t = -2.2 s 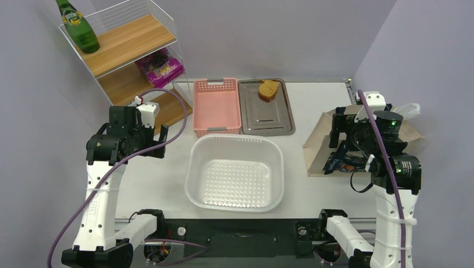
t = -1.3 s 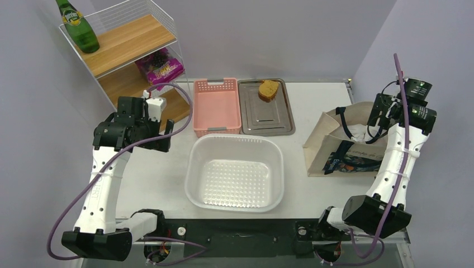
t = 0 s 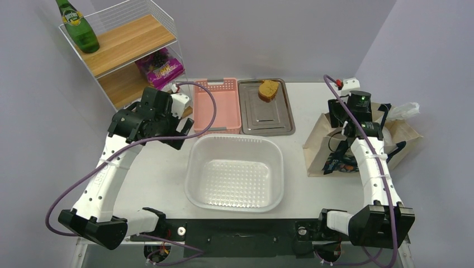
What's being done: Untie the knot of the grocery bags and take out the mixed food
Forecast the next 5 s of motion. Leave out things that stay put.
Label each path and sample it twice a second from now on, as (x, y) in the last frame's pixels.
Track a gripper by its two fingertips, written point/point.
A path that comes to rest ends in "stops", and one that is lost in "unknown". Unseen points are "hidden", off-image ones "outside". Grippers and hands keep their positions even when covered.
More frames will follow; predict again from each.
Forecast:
white plastic grocery bag: (370, 136) (371, 136) (372, 136) (372, 136) (370, 136) (367, 136) (366, 136) (366, 136) (366, 136) (362, 133) (345, 128)
robot's left gripper: (160, 130)/(182, 142) (160, 129)/(182, 143) (161, 131)/(183, 145) (161, 133)/(183, 147) (163, 133)/(185, 147) (164, 135)/(184, 149) (174, 139)/(191, 156) (184, 144)/(198, 162) (185, 144)/(198, 162) (185, 142)/(198, 161) (187, 131)/(201, 151)
robot's right gripper: (338, 118)/(360, 115) (348, 119)/(371, 117) (337, 132)/(359, 129) (358, 117)/(383, 116) (368, 90)/(396, 89) (351, 63)/(380, 55) (361, 105)/(390, 95) (349, 144)/(369, 132) (350, 147)/(361, 141) (365, 128)/(367, 128) (374, 102)/(377, 101)

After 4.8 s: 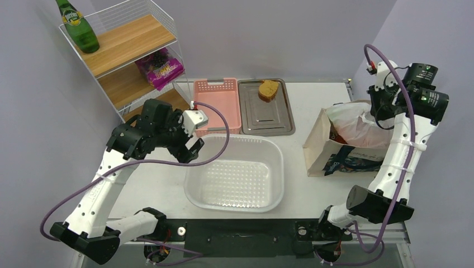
white plastic grocery bag: (360, 127) (323, 129) (286, 131) (262, 130) (258, 125) (254, 121) (251, 122) (250, 122) (248, 121) (242, 119) (234, 113)
beige canvas tote bag: (361, 141) (361, 141) (361, 141) (361, 141) (361, 141) (361, 141) (361, 141) (361, 141) (361, 140) (360, 132) (353, 115)
robot's left gripper: (185, 136)/(198, 156) (196, 109)/(211, 130) (222, 54)/(240, 83) (248, 102)/(260, 126) (246, 117)/(247, 119) (228, 107)/(229, 109) (226, 106)/(227, 108) (227, 108)/(228, 109) (226, 107)/(227, 108) (220, 104)/(221, 105) (211, 99)/(213, 100)
robot's right gripper: (372, 113)/(374, 112) (367, 78)/(369, 77) (304, 73)/(306, 72) (265, 105)/(267, 104) (277, 102)/(298, 86) (358, 134)/(382, 135) (368, 190)/(391, 192) (356, 197)/(373, 194) (352, 187)/(368, 181) (351, 170)/(365, 166) (344, 150)/(358, 146)

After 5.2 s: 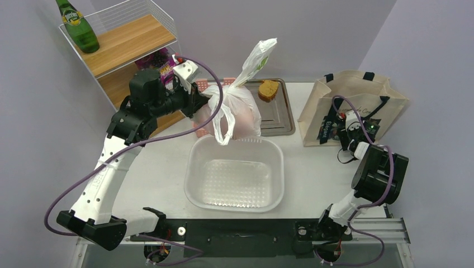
white plastic grocery bag: (231, 111) (227, 109) (221, 103) (213, 93) (205, 82) (196, 81) (225, 113) (254, 146) (261, 165) (259, 170) (257, 171)
beige canvas tote bag: (351, 109) (344, 91) (342, 87) stops
white perforated plastic tub: (235, 173) (235, 173) (235, 173) (231, 173) (205, 172) (154, 172) (148, 171) (142, 169) stops
robot's left gripper: (209, 97)/(210, 99) (207, 98)/(208, 99) (200, 93)/(202, 93) (189, 85)/(191, 85) (178, 77)/(180, 77) (164, 77)/(166, 77) (177, 84)/(179, 84) (232, 129)/(233, 130) (244, 155)/(249, 164) (229, 156)/(233, 177) (234, 149)/(239, 162)
robot's right gripper: (346, 142)/(359, 138) (342, 120)/(355, 115) (338, 133)/(351, 123) (303, 176)/(306, 159) (257, 172)/(257, 154) (208, 173)/(204, 155) (216, 154)/(220, 133) (289, 150)/(307, 136) (296, 156)/(314, 146) (280, 160)/(293, 148) (262, 161)/(271, 145)

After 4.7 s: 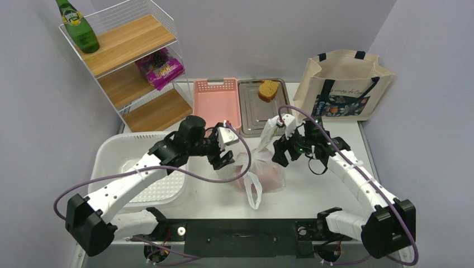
white plastic grocery bag: (259, 170) (256, 171) (258, 170) (269, 169) (272, 169) (269, 168) (266, 169) (262, 168) (261, 166) (269, 160) (266, 160)
robot's left gripper: (229, 144)/(235, 161) (235, 149)/(240, 159) (238, 160)/(240, 164) (227, 162)/(228, 163) (227, 153)/(234, 166) (249, 159)/(250, 163) (238, 161)/(238, 162) (236, 161)/(237, 162) (237, 161)/(238, 162) (227, 172)/(228, 173) (234, 145)/(240, 161)
robot's right gripper: (272, 160)/(283, 147) (263, 166)/(272, 152) (268, 160)/(269, 159) (280, 159)/(281, 158) (284, 161)/(285, 160) (277, 156)/(277, 155) (288, 154)/(289, 153) (281, 160)/(289, 147) (269, 157)/(273, 149) (287, 147)/(288, 146) (272, 150)/(273, 148)

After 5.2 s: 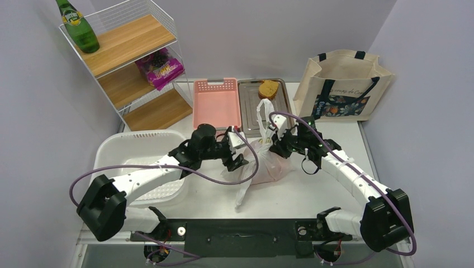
robot's left gripper: (243, 145)/(249, 162) (247, 156)/(248, 158) (240, 159)/(241, 160) (238, 160)/(239, 162) (231, 156)/(238, 171) (239, 149)/(244, 163) (234, 155)/(235, 156) (225, 158)/(227, 165) (248, 151)/(250, 165) (245, 157)/(245, 159) (223, 161)/(223, 163)
robot's right gripper: (269, 150)/(270, 148) (269, 149)/(270, 148) (279, 148)/(280, 147) (289, 145)/(290, 144) (287, 145)/(301, 132) (261, 157)/(271, 141) (275, 150)/(276, 148) (283, 156)/(288, 150) (267, 151)/(276, 140) (276, 149)/(276, 147) (292, 146)/(293, 145)

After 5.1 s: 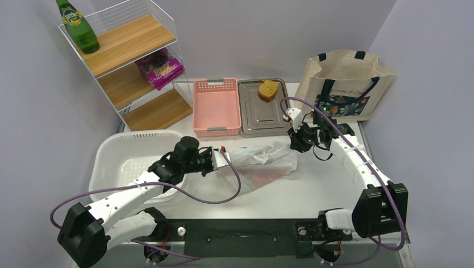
white plastic grocery bag: (256, 164) (254, 162) (256, 160) (260, 158) (259, 154) (257, 150) (256, 147) (256, 147) (256, 148) (252, 147) (249, 144)
robot's left gripper: (223, 160)/(224, 164) (252, 139)/(256, 156) (235, 143)/(235, 145) (219, 181)/(219, 183) (223, 184)/(222, 186) (223, 131)/(232, 149) (247, 119)/(256, 137) (246, 113)/(256, 125) (245, 111)/(256, 127) (248, 110)/(249, 112) (236, 100)/(245, 109)
robot's right gripper: (290, 147)/(292, 145) (270, 145)/(280, 132) (283, 132)/(284, 131) (285, 147)/(292, 139) (277, 131)/(278, 129) (269, 117)/(269, 116) (264, 115)/(265, 113) (266, 119)/(267, 118) (265, 123)/(266, 121) (275, 129)/(276, 128) (286, 137)/(286, 136)

